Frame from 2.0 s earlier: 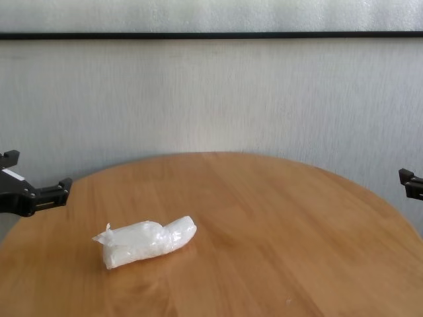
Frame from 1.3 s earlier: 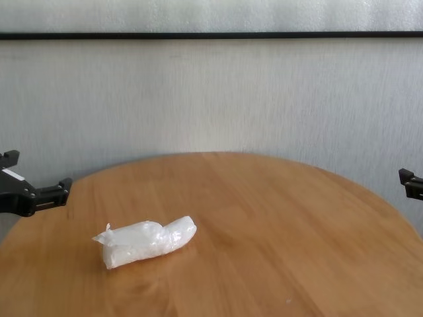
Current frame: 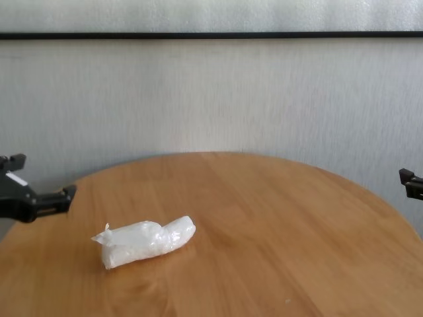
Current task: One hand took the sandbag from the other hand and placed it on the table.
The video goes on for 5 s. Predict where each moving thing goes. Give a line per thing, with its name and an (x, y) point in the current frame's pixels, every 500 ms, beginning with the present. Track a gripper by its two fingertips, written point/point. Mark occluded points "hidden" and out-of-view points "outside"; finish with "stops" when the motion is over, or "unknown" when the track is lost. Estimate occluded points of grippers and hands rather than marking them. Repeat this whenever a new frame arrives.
white plastic sandbag: (145, 242) (145, 242) (145, 242) (145, 242) (145, 242) (146, 242) (146, 242) (147, 241) (165, 197) (189, 141) (209, 98)
robot's left gripper: (30, 150)/(73, 182) (71, 169)/(97, 212) (95, 196)/(115, 238) (109, 203)/(128, 241) (124, 211)/(142, 248) (130, 218)/(148, 254) (130, 219)/(149, 254) (131, 221)/(148, 252) (134, 222)/(147, 244) (161, 168)/(177, 185) (198, 93)/(219, 107)

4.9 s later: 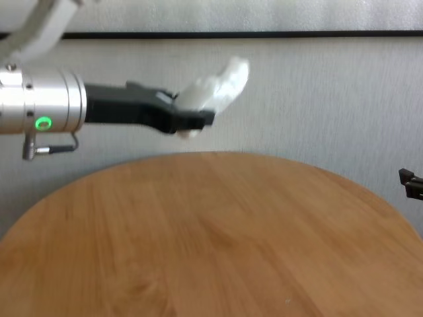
white plastic sandbag: (208, 97) (216, 102) (224, 107) (231, 111) stops
robot's left gripper: (191, 102)/(211, 116) (212, 93)/(234, 108) (212, 103)/(233, 119) stops
robot's right gripper: (398, 173)/outside (398, 173)/outside (398, 173)/outside (359, 137)/(407, 118) (293, 67)/(332, 67) (276, 35)/(302, 58) (264, 47)/(285, 78) (241, 62)/(261, 94) (228, 67)/(248, 98) (229, 70)/(245, 94) (234, 75)/(243, 90)

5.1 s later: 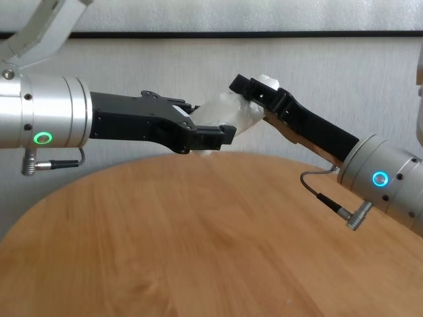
white plastic sandbag: (231, 114) (231, 114) (232, 114) (233, 113) (234, 113) (238, 114) (243, 116) (297, 131) (354, 149) (371, 162) (360, 175)
robot's left gripper: (211, 103)/(232, 119) (211, 103)/(233, 120) (212, 104)/(233, 121) (213, 106)/(234, 123) (212, 106)/(236, 124) (208, 103)/(240, 128) (205, 101)/(242, 130) (205, 100)/(241, 130) (203, 100)/(240, 130) (190, 99)/(228, 127) (181, 100)/(220, 128)
robot's right gripper: (235, 76)/(243, 89) (237, 77)/(244, 88) (240, 76)/(247, 86) (242, 74)/(249, 85) (243, 74)/(250, 84) (244, 73)/(250, 84) (257, 74)/(265, 84) (309, 84)/(318, 90) (352, 99)/(362, 105) (368, 106)/(378, 112) (356, 121)/(367, 126)

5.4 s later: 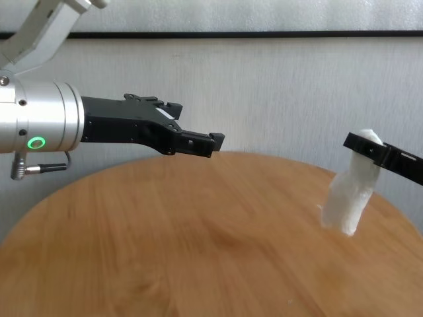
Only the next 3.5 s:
white plastic sandbag: (352, 185) (376, 204) (373, 212) (358, 211) (340, 209) (330, 208) stops
robot's right gripper: (356, 136)/(367, 141) (368, 151)/(379, 156) (367, 155)/(379, 160) (363, 152)/(383, 161) (358, 145)/(388, 156) (349, 109)/(386, 115) (337, 81)/(377, 80) (335, 79)/(375, 78)

